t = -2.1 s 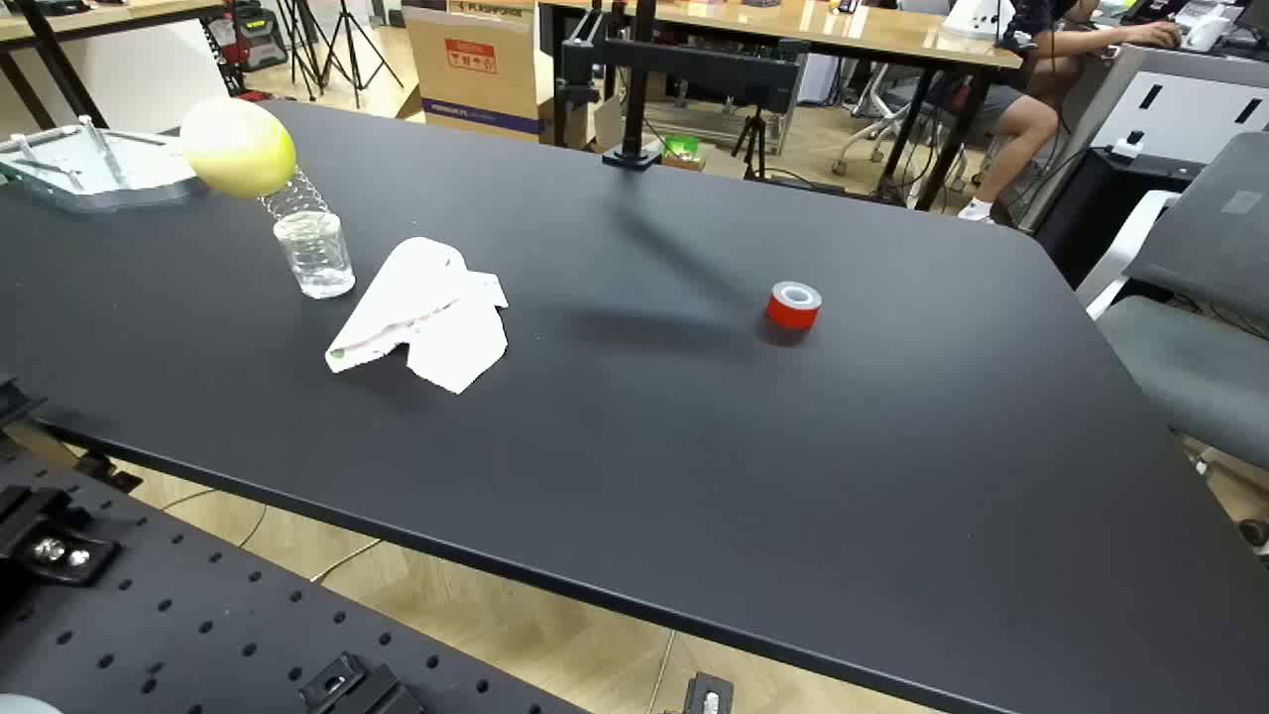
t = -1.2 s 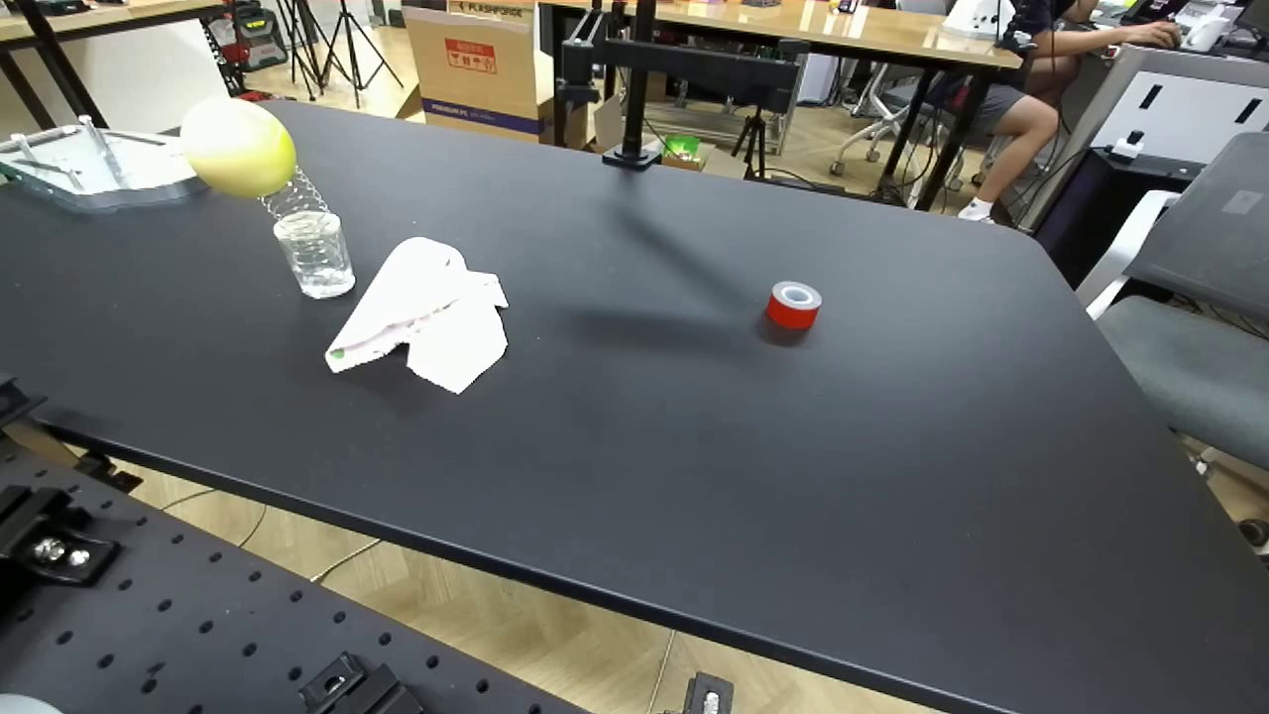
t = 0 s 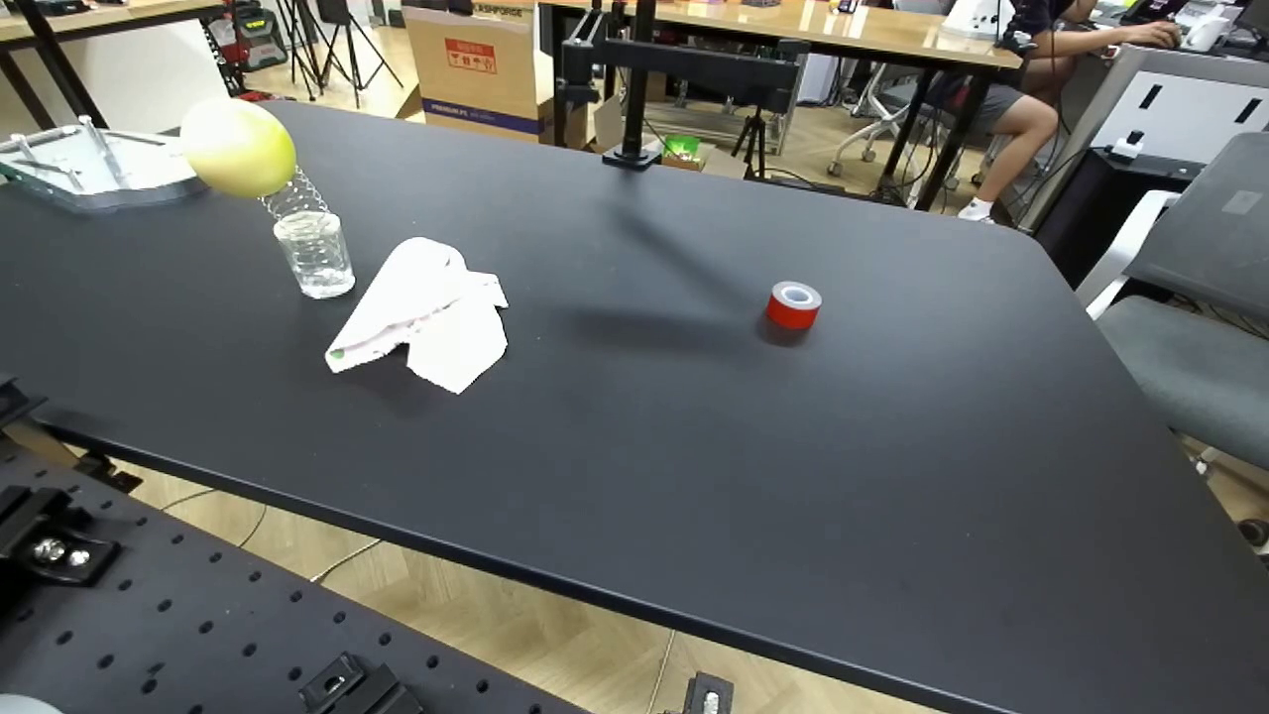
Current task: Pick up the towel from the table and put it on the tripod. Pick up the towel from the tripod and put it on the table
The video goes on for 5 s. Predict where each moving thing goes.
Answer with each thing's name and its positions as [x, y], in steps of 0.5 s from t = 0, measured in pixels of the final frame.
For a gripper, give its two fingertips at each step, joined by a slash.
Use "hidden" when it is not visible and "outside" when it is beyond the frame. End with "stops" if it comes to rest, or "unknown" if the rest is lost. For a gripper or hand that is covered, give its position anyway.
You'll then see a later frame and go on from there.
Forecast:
white patterned towel: [424, 315] [424, 315] [424, 315] [424, 315] [424, 315] [424, 315] [425, 300] [438, 209] [494, 73] [541, 57] [587, 41]
black robot gripper: outside [359, 40]/[468, 36] [358, 140]/[448, 145] [349, 220]/[439, 229] [363, 254]/[426, 263] [386, 272]/[408, 278] [387, 242]/[399, 248] [391, 137]/[403, 143] outside outside outside

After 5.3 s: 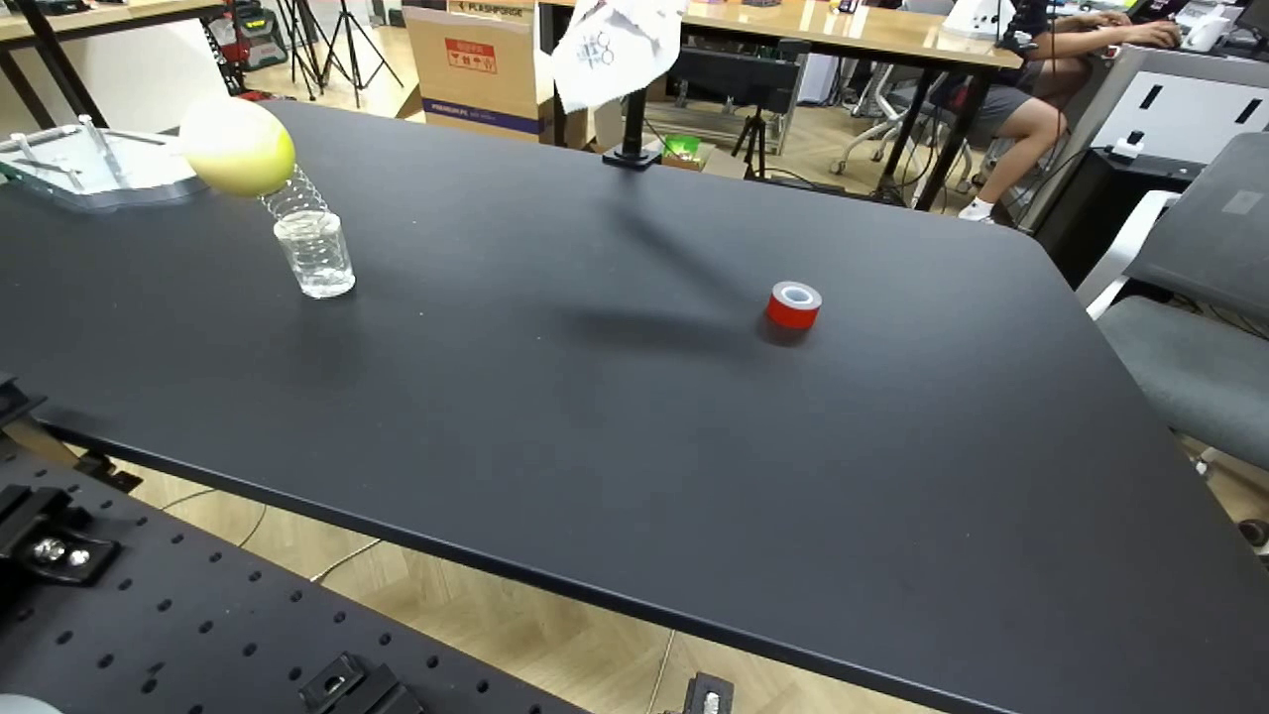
white patterned towel: [619, 30] [618, 37] [614, 44] [591, 47] [556, 33] [551, 35] [571, 63] [558, 73] [546, 86] [541, 106] [559, 118]
black robot gripper: outside outside outside outside outside outside outside outside [496, 30]/[504, 34] [482, 70]/[494, 74] [459, 53]/[498, 58]

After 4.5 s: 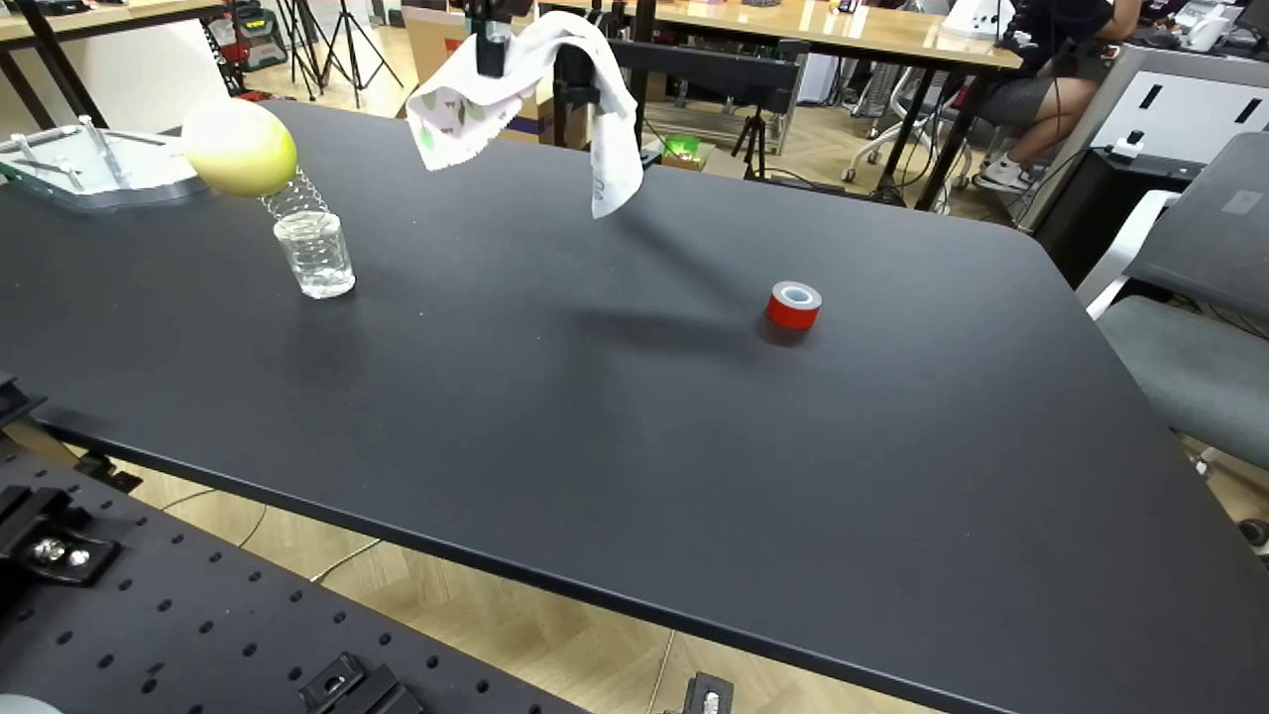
white patterned towel: [539, 105] [558, 118] [569, 125] stops
black robot gripper: [484, 71]/[494, 75] [460, 54]/[497, 59] [446, 44]/[500, 50] outside outside outside [504, 26]/[569, 4] [520, 27]/[595, 21] [538, 38]/[608, 35] [547, 51]/[599, 45] [547, 50]/[593, 39]

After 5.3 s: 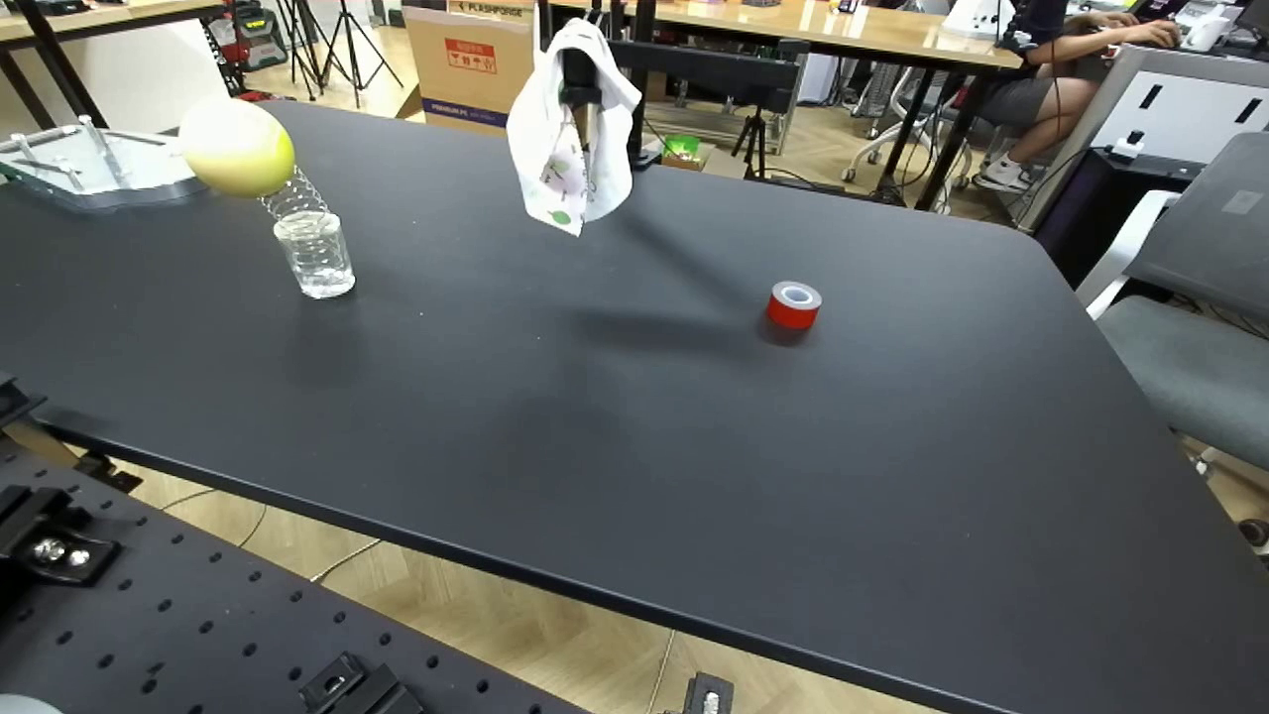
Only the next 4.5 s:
white patterned towel: [571, 129] [576, 120] [575, 109] [528, 75] [461, 72] [408, 112] [420, 177] [429, 221] stops
black robot gripper: [547, 50]/[589, 36] [557, 27]/[583, 20] [565, 8]/[577, 6] outside outside [391, 16]/[403, 18] [404, 80]/[416, 83] [409, 150]/[437, 154] [366, 146]/[436, 154] [286, 101]/[393, 123]

